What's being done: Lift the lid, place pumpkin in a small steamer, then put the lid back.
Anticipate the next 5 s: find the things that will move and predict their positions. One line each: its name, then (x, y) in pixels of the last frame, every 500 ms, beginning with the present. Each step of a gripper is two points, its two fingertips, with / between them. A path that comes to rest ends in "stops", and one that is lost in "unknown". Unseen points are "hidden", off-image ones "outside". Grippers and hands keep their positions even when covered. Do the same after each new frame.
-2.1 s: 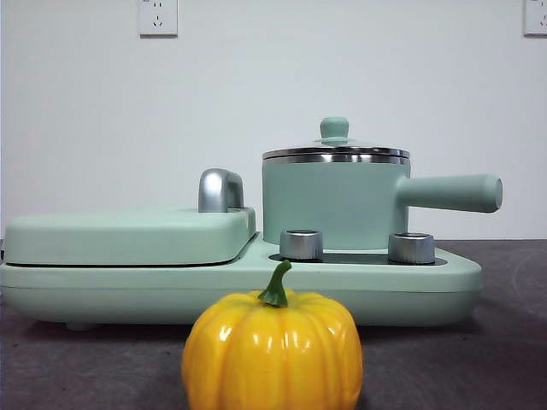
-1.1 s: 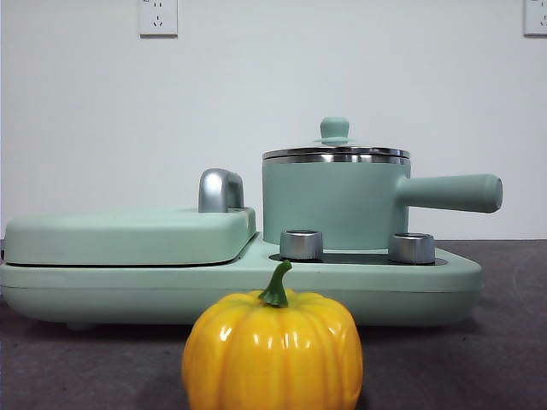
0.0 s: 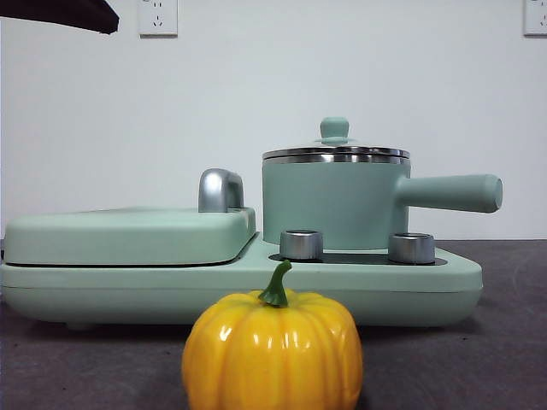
glass lid with green knob: (336, 143) (336, 143) (336, 143) (336, 143) (336, 143) (336, 143) (336, 142) (334, 137) (289, 111) (211, 70) (161, 73)
left gripper: (111, 32)/(118, 20) (93, 57)/(97, 51) (163, 33)/(168, 17) (249, 49)/(283, 11) (293, 92)/(348, 51) (307, 126)/(363, 104) (320, 136)/(356, 126) (322, 129)/(348, 124) (276, 98)/(302, 93) (200, 53)/(225, 50) (152, 56)/(176, 54)
right gripper: outside (543, 17)/(545, 23) (533, 11)/(538, 20) (526, 6)/(532, 14) (526, 6)/(532, 14) (526, 6)/(532, 14) (526, 6)/(532, 14) outside outside (244, 88)/(337, 162) (195, 270)/(328, 283)

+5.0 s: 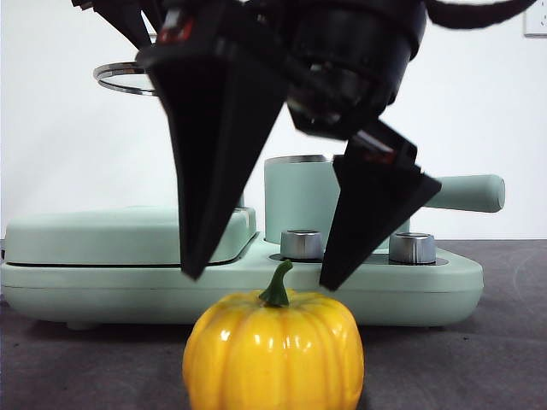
glass lid with green knob: (159, 73) (161, 73) (161, 73) (162, 71) (162, 71) (162, 70) (193, 65) (233, 58) (301, 38) (332, 92) (336, 123)
yellow toy pumpkin: (272, 352) (276, 352) (258, 141) (329, 113) hidden hidden hidden hidden hidden hidden hidden
left gripper: (150, 56)/(174, 55) (153, 59)/(177, 56) (153, 59)/(177, 56) (153, 58)/(177, 56) (153, 58)/(177, 56) (154, 57)/(178, 55) (183, 50)/(207, 47) (220, 40)/(245, 37) (284, 21)/(313, 15) (317, 78)/(346, 71) (323, 111)/(351, 105)
right gripper: (192, 278)/(327, 289) (211, 403)/(349, 347) (202, 151)/(321, 158) (296, 121)/(365, 128) (305, 194)/(367, 196) (292, 208)/(368, 213) outside outside outside outside outside

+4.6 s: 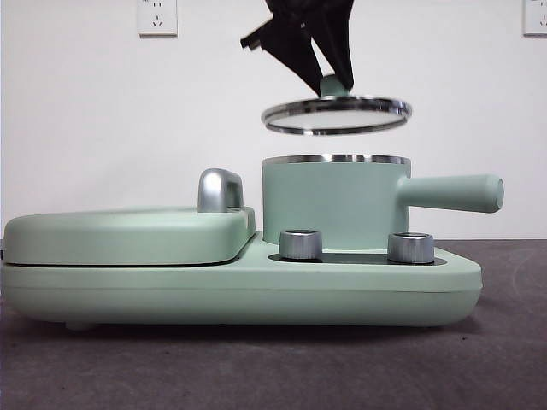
glass lid with green knob: (336, 109) (336, 127) (337, 139) stops
left gripper: (322, 97)/(350, 90) (323, 115)/(351, 109) (325, 131)/(352, 127) (325, 137)/(352, 132) (324, 137)/(351, 132) outside outside outside outside outside outside

